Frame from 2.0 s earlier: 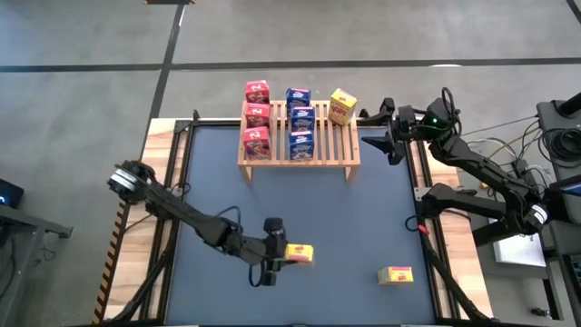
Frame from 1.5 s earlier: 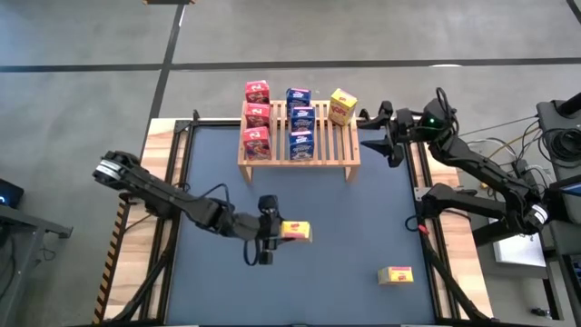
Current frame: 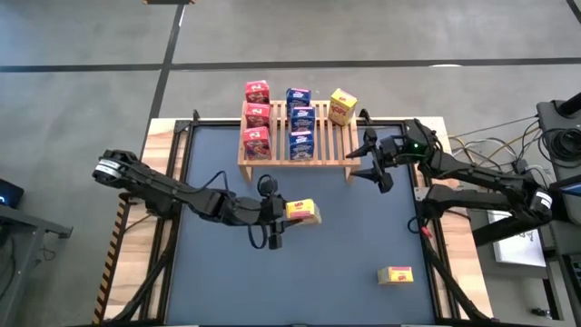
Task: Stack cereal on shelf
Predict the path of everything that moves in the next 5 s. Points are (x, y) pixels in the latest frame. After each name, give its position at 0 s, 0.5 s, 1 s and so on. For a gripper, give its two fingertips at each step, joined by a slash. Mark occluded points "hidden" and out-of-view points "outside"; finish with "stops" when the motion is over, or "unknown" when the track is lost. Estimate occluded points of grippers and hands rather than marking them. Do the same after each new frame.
yellow cereal box: (303, 213) (303, 213) (302, 210) (301, 207) (300, 203) (300, 202) (300, 200) (300, 195) (301, 196) (304, 195) (311, 196)
robot's left gripper: (301, 209)/(302, 219) (301, 208)/(302, 219) (301, 209)/(302, 219) (301, 209)/(302, 219) (299, 201)/(300, 211) (300, 195)/(302, 206) (300, 194)/(302, 205) (298, 191)/(300, 202) (299, 192)/(301, 202) (302, 193)/(304, 204) (310, 196)/(312, 206)
robot's right gripper: (350, 172)/(346, 157) (350, 176)/(345, 161) (346, 166)/(343, 152) (337, 169)/(334, 155) (329, 188)/(323, 167) (322, 196)/(316, 176) (313, 203)/(305, 183) stops

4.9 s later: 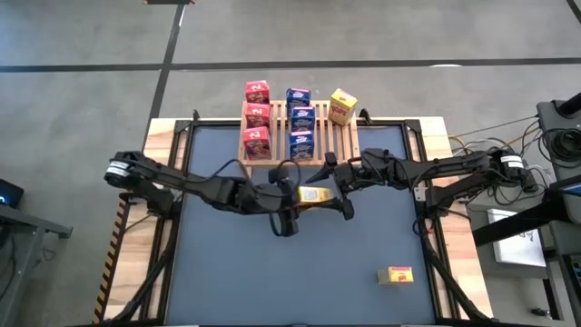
yellow cereal box: (310, 196) (315, 197) (315, 199) (312, 201) (310, 200) (310, 200) (310, 200) (312, 198) (327, 178) (342, 155) (352, 135)
robot's left gripper: (309, 196)/(311, 206) (312, 197)/(314, 207) (309, 198)/(311, 208) (304, 200)/(306, 210) (301, 200)/(303, 210) (301, 200)/(303, 210) (301, 197)/(304, 212) (298, 192)/(302, 209) (291, 190)/(295, 207) (270, 189)/(272, 205) (268, 188)/(269, 205)
robot's right gripper: (312, 202)/(306, 182) (312, 203)/(306, 183) (311, 207)/(306, 186) (303, 212)/(298, 192) (303, 211)/(298, 190) (303, 208)/(300, 195) (303, 207)/(300, 196) (309, 204)/(307, 194) (329, 186)/(328, 175) (344, 162)/(344, 151) (355, 142)/(357, 131)

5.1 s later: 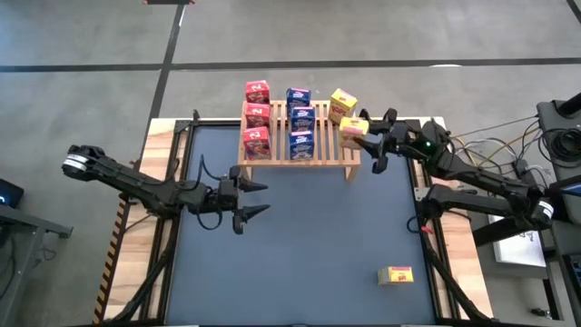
yellow cereal box: (353, 133) (345, 127) (348, 122) (347, 123) (342, 127) stops
robot's right gripper: (355, 139)/(357, 129) (347, 131)/(350, 122) (349, 125)/(352, 117) (349, 129)/(351, 120) (345, 129)/(346, 120) (341, 126)/(342, 118) (342, 123)/(344, 115) (342, 123)/(344, 115) (339, 126)/(341, 118) (337, 132)/(339, 124) (337, 136)/(337, 128)

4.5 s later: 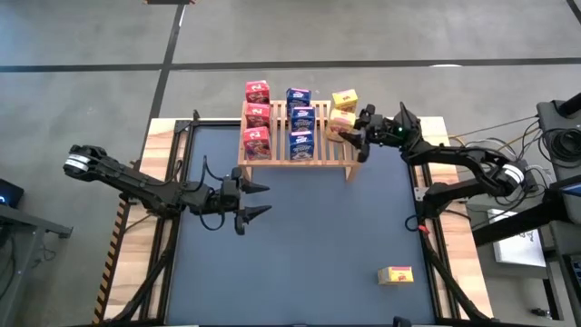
robot's right gripper: (337, 132)/(339, 124) (337, 136)/(337, 128) (339, 136)/(339, 127) (339, 137)/(339, 125) (348, 135)/(350, 123) (369, 131)/(374, 119) (397, 156)/(396, 140) (400, 163)/(398, 148) (372, 178)/(366, 163) (380, 221)/(374, 205) (394, 257)/(391, 241)

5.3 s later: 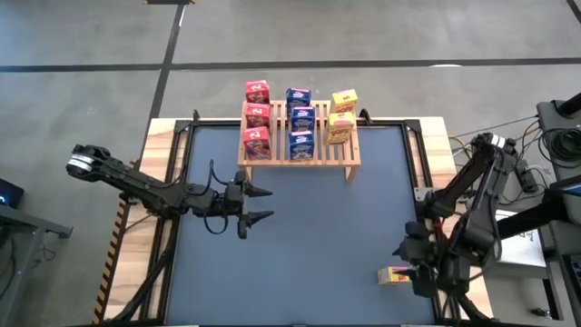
yellow cereal box: (396, 275) (396, 275) (395, 273) (390, 267) (367, 216) (362, 177) (356, 156) (350, 147) (347, 145) stops
robot's right gripper: (397, 273)/(396, 257) (401, 287)/(399, 271) (399, 282)/(398, 267) (396, 275)/(396, 265) (375, 227)/(376, 217) (370, 180)/(372, 170) (366, 161)/(369, 151) (357, 152)/(358, 142) (350, 149)/(350, 139) (346, 149)/(346, 140) (343, 148)/(342, 137)

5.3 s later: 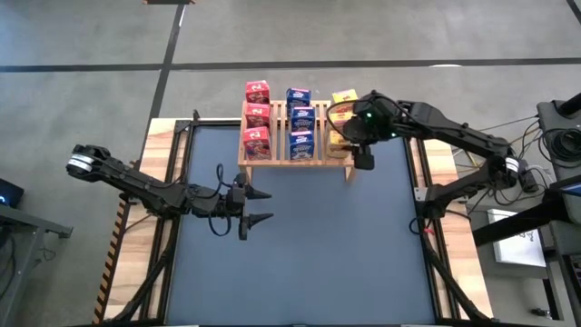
robot's left gripper: (272, 198)/(273, 214) (272, 198)/(273, 214) (272, 197)/(273, 214) (267, 192)/(268, 209) (251, 182)/(252, 195) (239, 180)/(239, 180) stops
robot's right gripper: (342, 149)/(342, 136) (353, 147)/(353, 134) (356, 142)/(357, 129) (372, 132)/(375, 118) (377, 148)/(379, 137) (378, 160)/(379, 153) (369, 167)/(370, 163) (365, 173)/(366, 169) stops

